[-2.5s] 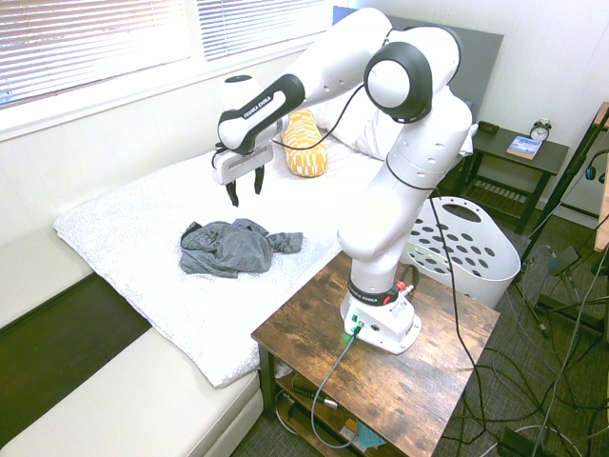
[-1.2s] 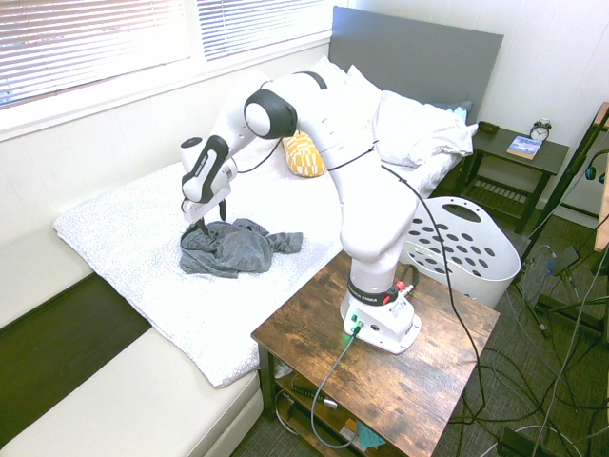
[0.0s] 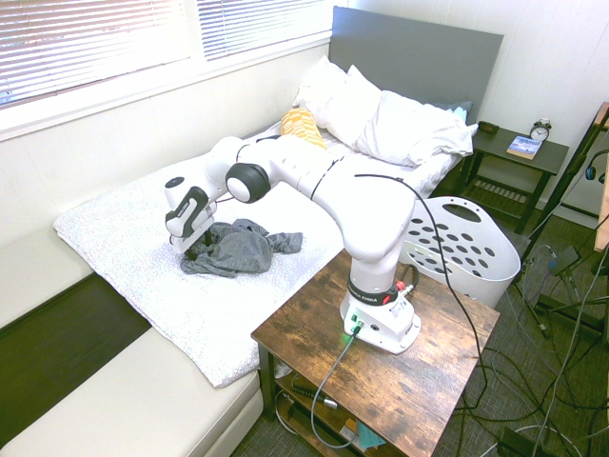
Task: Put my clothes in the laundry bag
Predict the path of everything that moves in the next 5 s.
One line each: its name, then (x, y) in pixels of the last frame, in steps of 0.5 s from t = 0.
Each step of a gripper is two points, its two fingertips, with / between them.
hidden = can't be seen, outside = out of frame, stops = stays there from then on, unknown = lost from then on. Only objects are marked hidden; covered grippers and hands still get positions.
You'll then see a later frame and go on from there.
gray long-sleeved shirt: (236, 248) (237, 248) (238, 248) (238, 247) (239, 240) (245, 216) (270, 194) (324, 176) (368, 171) (397, 184) (427, 196)
robot gripper: (195, 260)/(210, 245) (197, 258)/(208, 247) (198, 257)/(206, 249) (201, 248)/(206, 244) (207, 225)/(211, 221) (221, 172)/(226, 169) (256, 131)/(261, 127) (324, 106)/(329, 103) (376, 101)/(381, 98) (405, 125)/(409, 122) (435, 149)/(438, 145)

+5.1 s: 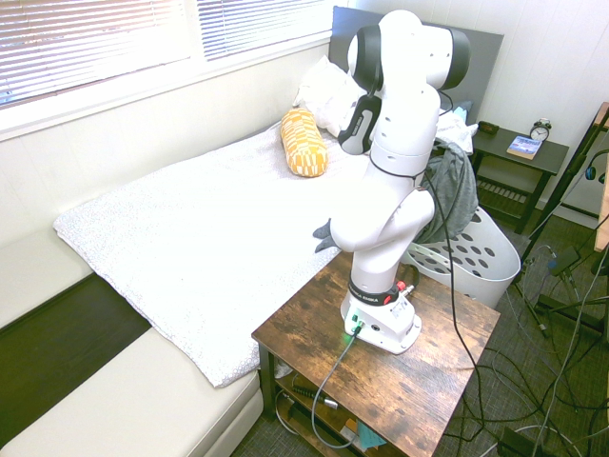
gray long-sleeved shirt: (431, 198) (413, 220) (393, 242) (391, 245) (391, 245) (391, 245) (391, 245) (391, 245) (391, 245) (391, 244) (397, 235)
robot gripper: (439, 152)/(442, 149) (432, 176)/(432, 170) (435, 184)/(422, 169) (383, 212)/(385, 194) (350, 236)/(362, 218) (355, 241)/(367, 222) (356, 241)/(366, 224) (355, 239)/(363, 228) (355, 237)/(359, 233) (359, 233)/(363, 229) (381, 209)/(384, 205)

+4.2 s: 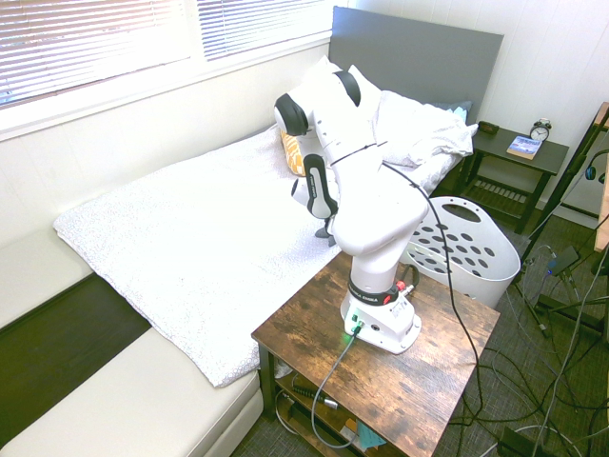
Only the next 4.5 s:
gray long-sleeved shirt: (391, 245) (392, 243) (401, 229) (413, 218) (418, 230) (414, 246) hidden hidden hidden hidden
robot gripper: (355, 237)/(359, 233) (364, 228)/(367, 224) (392, 196)/(395, 192) (421, 173)/(423, 169) (431, 195)/(433, 191) (430, 211)/(428, 201) (426, 210)/(419, 193) (388, 197)/(385, 179) (313, 179)/(323, 166) (244, 163)/(265, 153)

